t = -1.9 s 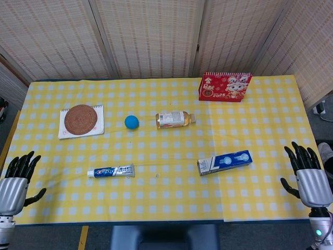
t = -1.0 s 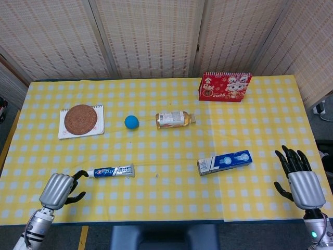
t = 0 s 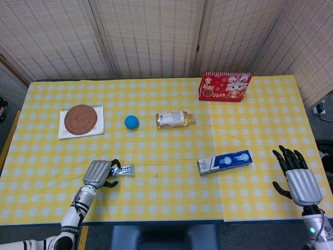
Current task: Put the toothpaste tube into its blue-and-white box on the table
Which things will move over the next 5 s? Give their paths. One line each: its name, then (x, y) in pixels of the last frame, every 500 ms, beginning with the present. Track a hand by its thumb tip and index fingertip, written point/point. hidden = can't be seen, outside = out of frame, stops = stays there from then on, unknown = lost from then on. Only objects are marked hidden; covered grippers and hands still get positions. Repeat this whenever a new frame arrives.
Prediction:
toothpaste tube: (111, 171) (111, 171) (111, 172) (117, 170) (132, 170) (131, 170) (128, 168) (125, 167) (123, 167) (120, 160) (122, 146)
blue-and-white toothpaste box: (225, 162) (225, 162) (225, 162) (225, 162) (225, 162) (225, 162) (225, 162) (225, 162) (224, 163) (222, 162) (207, 158)
left robot hand: (118, 182)/(120, 167) (121, 179)/(123, 164) (123, 178)/(124, 166) (127, 174)/(127, 163) (131, 172)/(128, 159) (130, 174)/(125, 158) (127, 171)/(122, 156) (124, 170)/(119, 154) (122, 171)/(117, 155) (119, 165)/(113, 148) (121, 151)/(113, 132)
right robot hand: (273, 182)/(273, 150) (275, 180)/(275, 148) (275, 180)/(275, 148) (271, 182)/(269, 150) (260, 181)/(253, 150) (246, 173)/(236, 145) (236, 170)/(226, 145) (231, 169)/(224, 152) (228, 169)/(224, 154) (225, 168)/(223, 153) (209, 166)/(209, 150)

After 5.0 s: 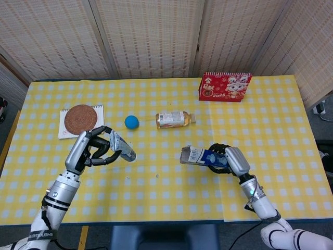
toothpaste tube: (122, 146) (138, 141) (149, 142) (155, 145) (154, 144) (157, 148) hidden hidden hidden hidden hidden
blue-and-white toothpaste box: (207, 158) (184, 157) (172, 160) (168, 160) (167, 159) (164, 159) (163, 158) (165, 158) (177, 158) (201, 161) (204, 165)
left robot hand: (121, 151)/(113, 132) (138, 147)/(131, 126) (149, 146)/(143, 126) (155, 148)/(149, 128) (153, 145)/(146, 126) (155, 149)/(148, 130) (160, 157)/(151, 118) (159, 155)/(147, 108) (132, 157)/(126, 113) (94, 166)/(96, 129) (90, 172)/(94, 137)
right robot hand: (209, 166)/(209, 150) (187, 166)/(188, 149) (176, 168)/(176, 152) (172, 169)/(173, 153) (170, 168)/(171, 151) (167, 167)/(169, 149) (166, 168)/(168, 149) (168, 167)/(169, 149) (182, 167)/(183, 148) (205, 169)/(205, 153) (209, 172)/(206, 156)

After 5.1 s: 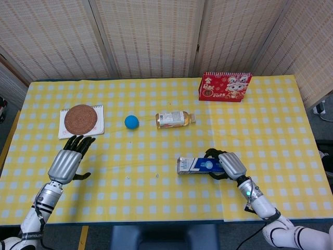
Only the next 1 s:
left robot hand: (91, 173)/(95, 139) (83, 177)/(86, 141) (58, 187)/(53, 151)
right robot hand: (209, 173)/(205, 156) (216, 172)/(210, 143) (264, 177)/(264, 145)

